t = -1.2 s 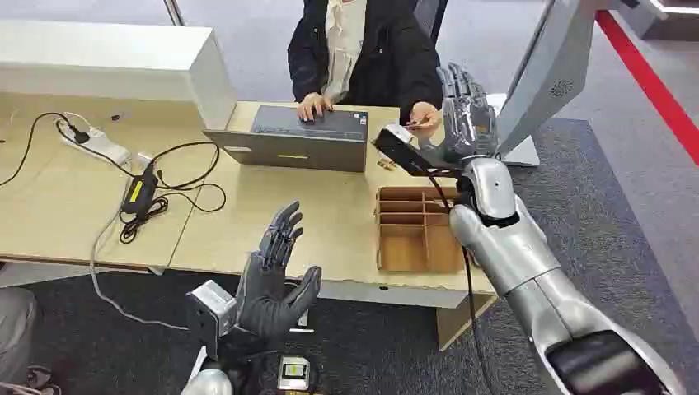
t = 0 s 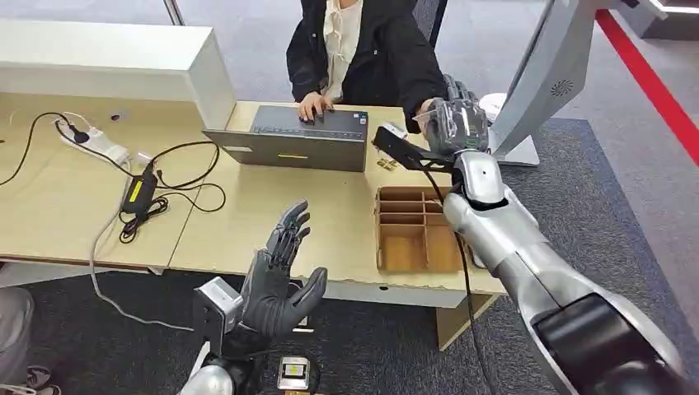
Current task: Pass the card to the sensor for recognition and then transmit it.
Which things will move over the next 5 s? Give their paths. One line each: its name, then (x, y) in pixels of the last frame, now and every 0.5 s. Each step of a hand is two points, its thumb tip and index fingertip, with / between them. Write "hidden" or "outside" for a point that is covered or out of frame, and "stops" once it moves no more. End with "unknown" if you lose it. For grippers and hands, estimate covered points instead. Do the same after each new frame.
small card: (426, 115) (430, 120) (467, 155) (518, 196) (550, 231) (508, 242) (498, 244) (491, 234) (479, 199) (468, 163) (459, 149)
left robot hand: (322, 271)/(305, 203) (322, 270)/(305, 203) (313, 281)/(292, 218) (309, 292)/(290, 228) (310, 300)/(294, 233) (318, 300)/(304, 231) (319, 300)/(304, 232) (318, 300)/(304, 232) (318, 297)/(304, 229) (319, 293)/(304, 226) (325, 292)/(311, 224)
right robot hand: (427, 127)/(446, 76) (427, 115)/(438, 92) (464, 150)/(473, 137) (514, 194)/(526, 182) (545, 232)/(559, 220) (503, 245)/(514, 233) (494, 246)/(505, 233) (487, 237)/(498, 223) (476, 199)/(486, 183) (464, 160)/(474, 143) (456, 148)/(465, 131)
human hand on the right: (419, 117)/(425, 128) (421, 103)/(418, 121) (388, 129)/(396, 144) (380, 140)/(390, 153) (380, 142)/(389, 154) (383, 143)/(390, 153) (384, 145)/(390, 154) (385, 144)/(392, 153) (387, 139)/(394, 149) (389, 133)/(397, 146) (404, 130)/(409, 144)

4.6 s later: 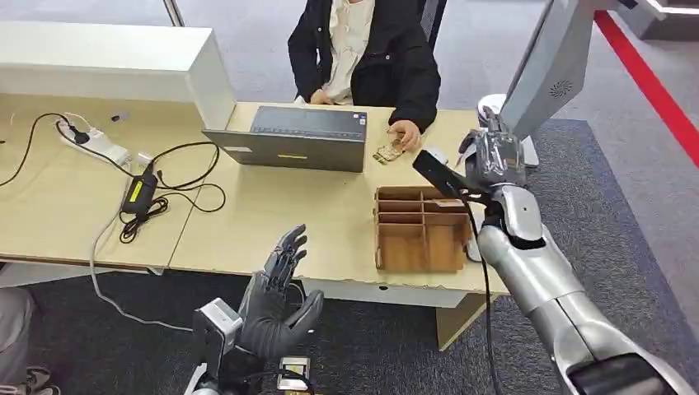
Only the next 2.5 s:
small card: (465, 156) (457, 147) (449, 138) (446, 134) stops
left robot hand: (319, 292)/(304, 226) (326, 292)/(313, 224) (334, 291)/(322, 222) (340, 290)/(330, 221) stops
right robot hand: (462, 153)/(472, 135) (455, 147)/(464, 129) (448, 142)/(456, 124) (446, 140)/(454, 121) (447, 148)/(459, 115) (444, 155)/(462, 106)
human hand on the right: (390, 132)/(398, 145) (408, 130)/(411, 144) (425, 128)/(425, 143) (439, 131)/(435, 145) stops

